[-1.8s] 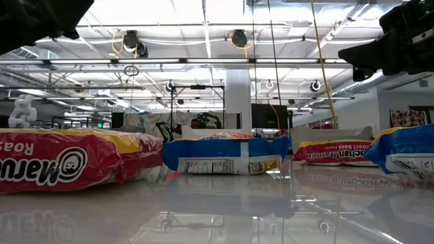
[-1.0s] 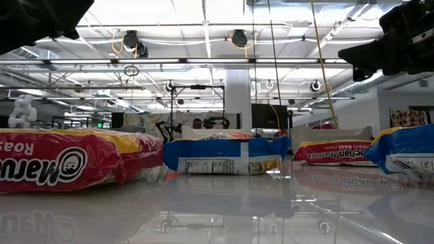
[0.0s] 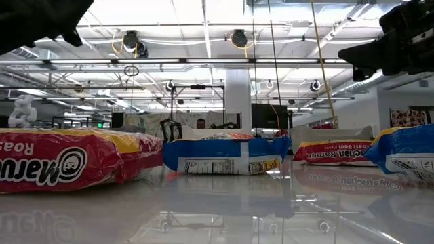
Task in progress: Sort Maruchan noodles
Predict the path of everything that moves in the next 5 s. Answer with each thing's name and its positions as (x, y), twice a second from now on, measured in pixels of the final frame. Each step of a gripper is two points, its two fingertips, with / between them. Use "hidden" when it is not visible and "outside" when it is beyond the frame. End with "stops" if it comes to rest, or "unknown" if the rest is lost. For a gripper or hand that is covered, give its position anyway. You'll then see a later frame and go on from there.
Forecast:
orange chicken ramen packet: (212, 152) (212, 152) (212, 152) (212, 152) (212, 152) (212, 152) (212, 152) (212, 152) (213, 152) (211, 143) (203, 124)
robot's left gripper: outside (105, 50)/(104, 50) (110, 58)/(110, 58) (121, 29)/(121, 29) (153, 35)/(153, 35) (168, 90)/(166, 89) (174, 115)/(170, 115) (182, 130)/(179, 132) (183, 157)/(183, 163) (188, 155)/(188, 157) (196, 110)/(196, 110)
robot's right gripper: (342, 61)/(342, 61) (342, 61)/(342, 61) (337, 57)/(337, 57) (331, 74)/(331, 74) (315, 46)/(315, 46) (305, 54)/(305, 54) (302, 48)/(302, 48) (300, 49)/(300, 49) (300, 49)/(300, 49) (300, 49)/(300, 49) (288, 14)/(288, 14)

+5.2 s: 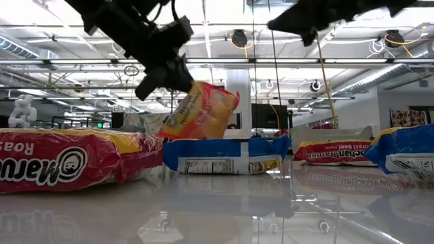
orange chicken ramen packet: (200, 116) (200, 106) (201, 104) (200, 105) (201, 104) (201, 102) (202, 101) (237, 85) (273, 72) (297, 66) (317, 80)
robot's left gripper: (200, 91)/(200, 91) (203, 74)/(203, 74) (203, 74)/(203, 74) (203, 76)/(203, 76) (203, 75)/(203, 75) (203, 75)/(203, 76) (204, 65)/(203, 75) (184, 43)/(194, 54) (162, 53)/(170, 61) (157, 58)/(164, 64) (157, 58)/(164, 62)
robot's right gripper: (266, 23)/(266, 23) (235, 42)/(238, 52) (221, 55)/(231, 73) (212, 74)/(224, 86) (203, 89)/(212, 99) (207, 91)/(211, 95) (209, 91)/(211, 93) (239, 73)/(242, 74) (276, 60)/(279, 60) (299, 54)/(303, 54) (315, 69)/(320, 68)

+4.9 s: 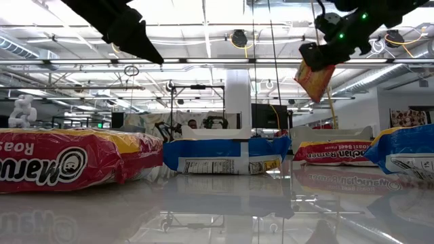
orange chicken ramen packet: (315, 77) (326, 96) (340, 111) (343, 119) (344, 121) (344, 123) (343, 124) (333, 116) (333, 112) (342, 116) (349, 120)
robot's right gripper: (313, 66)/(318, 65) (324, 85)/(330, 84) (336, 99)/(343, 98) (339, 108)/(347, 107) (337, 111)/(352, 108) (339, 111)/(355, 107) (340, 111)/(347, 109) (333, 98)/(333, 98) (338, 89)/(338, 89) (349, 96)/(349, 96) (350, 98)/(350, 98)

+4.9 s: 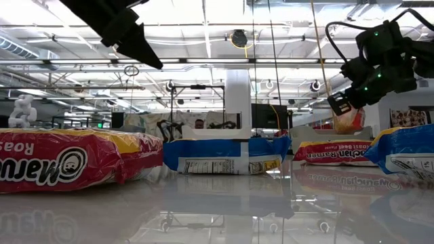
orange chicken ramen packet: (349, 120) (349, 121) (348, 124) (346, 124) (347, 126) (351, 131) (350, 133) (347, 135) (345, 136) stops
robot's right gripper: (350, 98)/(350, 98) (350, 100)/(351, 100) (349, 104)/(353, 103) (341, 106)/(352, 101) (324, 98)/(332, 97) (322, 102)/(334, 102) (332, 122)/(344, 121) (336, 109)/(346, 109) (340, 125)/(346, 124) (336, 133)/(340, 131) (332, 130)/(336, 128)

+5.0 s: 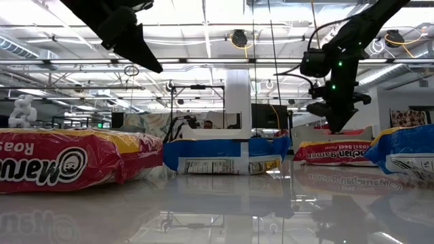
robot's left gripper: (160, 70)/(163, 71) (160, 71)/(163, 71) (160, 70)/(163, 71) (160, 70)/(163, 71) (157, 73)/(160, 69) (144, 70)/(145, 57) (125, 51)/(113, 24) (115, 35)/outside (101, 84)/(79, 57) (117, 71)/(97, 34) (124, 73)/(96, 34)
robot's right gripper: (332, 130)/(336, 128) (330, 131)/(334, 130) (335, 142)/(340, 140) (341, 113)/(349, 112) (349, 86)/(357, 91) (372, 73)/(378, 84) (414, 50)/(416, 73) (393, 97)/(399, 112) outside outside outside

